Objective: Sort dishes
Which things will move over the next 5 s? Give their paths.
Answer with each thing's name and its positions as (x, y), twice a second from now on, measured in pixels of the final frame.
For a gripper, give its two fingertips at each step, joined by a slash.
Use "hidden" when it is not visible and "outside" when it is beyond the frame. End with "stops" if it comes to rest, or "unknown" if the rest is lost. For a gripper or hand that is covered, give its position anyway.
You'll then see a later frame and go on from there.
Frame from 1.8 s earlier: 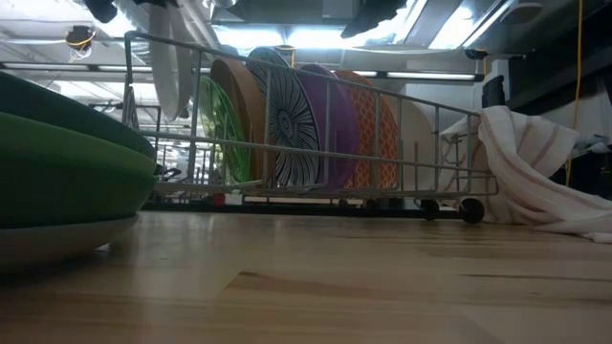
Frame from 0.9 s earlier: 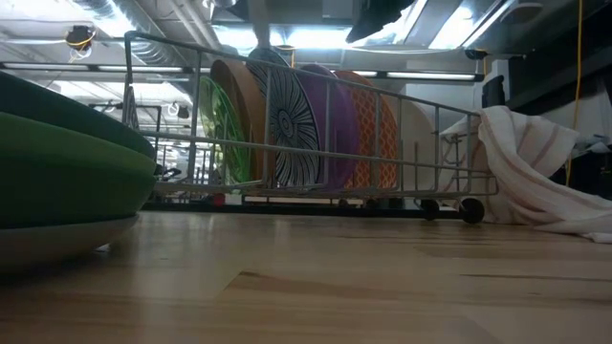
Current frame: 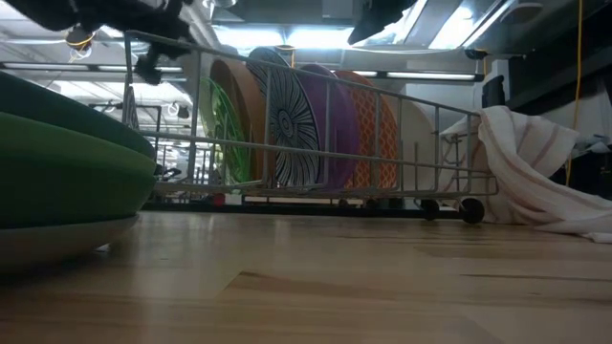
white plate: (223, 90) (199, 104) (195, 125) (193, 135) stops
left gripper: (196, 50)/(204, 44) (178, 57)/(186, 53) (180, 81)/(191, 76) (179, 91)/(190, 85) (178, 84)/(192, 74) outside outside outside outside outside outside

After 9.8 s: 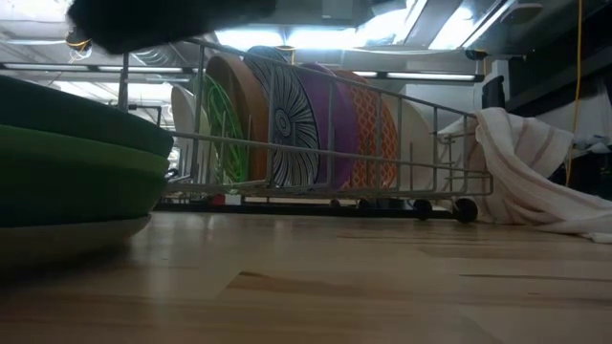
dark green plate: (64, 128) (64, 128) (62, 130) (56, 153) (48, 158) (49, 156) (46, 145) (43, 139) (51, 126) stops
light green plate: (64, 164) (64, 164) (64, 165) (58, 173) (50, 172) (50, 171) (47, 168) (44, 166) (50, 160) stops
deep teal-green plate: (63, 197) (63, 197) (63, 197) (58, 201) (50, 200) (50, 199) (47, 197) (44, 196) (50, 194) stops
right gripper: (73, 19)/(111, 50) (76, 57)/(106, 86) (79, 94)/(102, 119) (73, 141)/(96, 159) (55, 132)/(71, 150) (36, 123)/(53, 142) outside outside outside outside (96, 107)/(143, 138)

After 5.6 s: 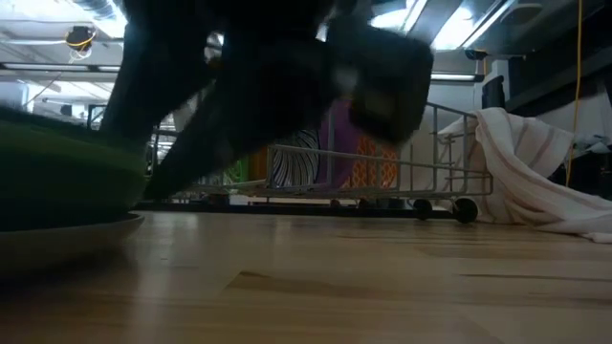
dark green plate: (51, 146) (57, 150) (63, 143) (68, 135) (74, 129) (80, 130) (87, 131) (96, 100) (92, 89) (86, 53) (80, 76)
light green plate: (52, 162) (57, 165) (63, 156) (69, 147) (75, 140) (81, 140) (88, 141) (97, 115) (93, 102) (86, 73) (81, 108)
deep teal-green plate: (52, 195) (57, 199) (63, 195) (68, 191) (74, 187) (80, 187) (86, 188) (98, 185) (94, 172) (86, 149) (81, 170)
beige plate: (51, 244) (55, 247) (60, 249) (65, 251) (70, 252) (75, 254) (81, 255) (99, 262) (100, 263) (99, 264) (95, 261)
right gripper: (103, 155)/(147, 197) (98, 162)/(126, 218) (91, 154)/(119, 209) (85, 145)/(111, 200) (82, 139)/(107, 192) (91, 139)/(117, 189) (98, 140)/(124, 188) (122, 134)/(148, 199) (132, 110)/(161, 174) (151, 86)/(176, 151) (163, 98)/(204, 157)

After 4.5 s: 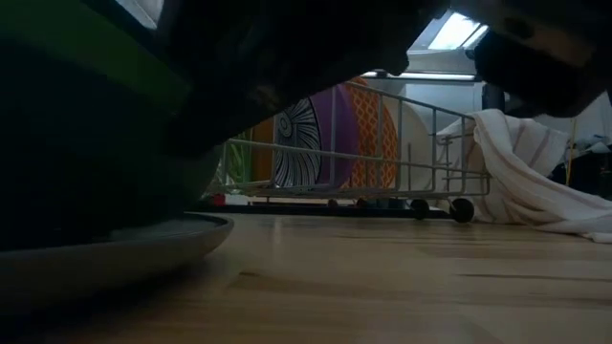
dark green plate: (86, 53) (80, 76) (75, 100) (73, 109) (73, 109) (73, 107) (73, 109) (73, 112) (81, 102) (94, 84) (107, 66)
light green plate: (86, 73) (81, 108) (77, 144) (75, 159) (75, 159) (75, 159) (75, 159) (75, 159) (80, 156) (87, 150) (94, 145)
deep teal-green plate: (86, 149) (81, 170) (77, 190) (75, 199) (75, 199) (75, 199) (75, 199) (75, 199) (80, 198) (87, 198) (94, 197)
beige plate: (99, 264) (95, 261) (91, 257) (89, 256) (89, 256) (89, 256) (89, 256) (89, 256) (91, 257) (94, 258) (98, 260)
right gripper: (151, 86)/(176, 151) (163, 98)/(204, 157) (175, 110)/(232, 162) outside outside outside outside outside outside outside outside

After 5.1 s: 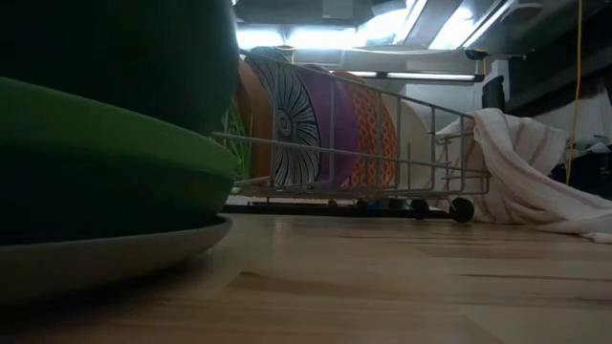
dark green plate: (110, 62) (100, 69) (91, 76) (120, 53) (177, 43) (264, 30) (351, 17) (382, 9) (343, 5) (312, 22) (287, 45)
light green plate: (96, 143) (96, 144) (97, 144) (97, 143) (111, 136) (120, 129) (128, 122) stops
deep teal-green plate: (96, 197) (96, 197) (97, 197) (97, 197) (109, 198) (119, 198) (128, 199) stops
beige plate: (98, 260) (98, 260) (98, 261) (97, 262) (108, 269) (117, 275) (126, 280) stops

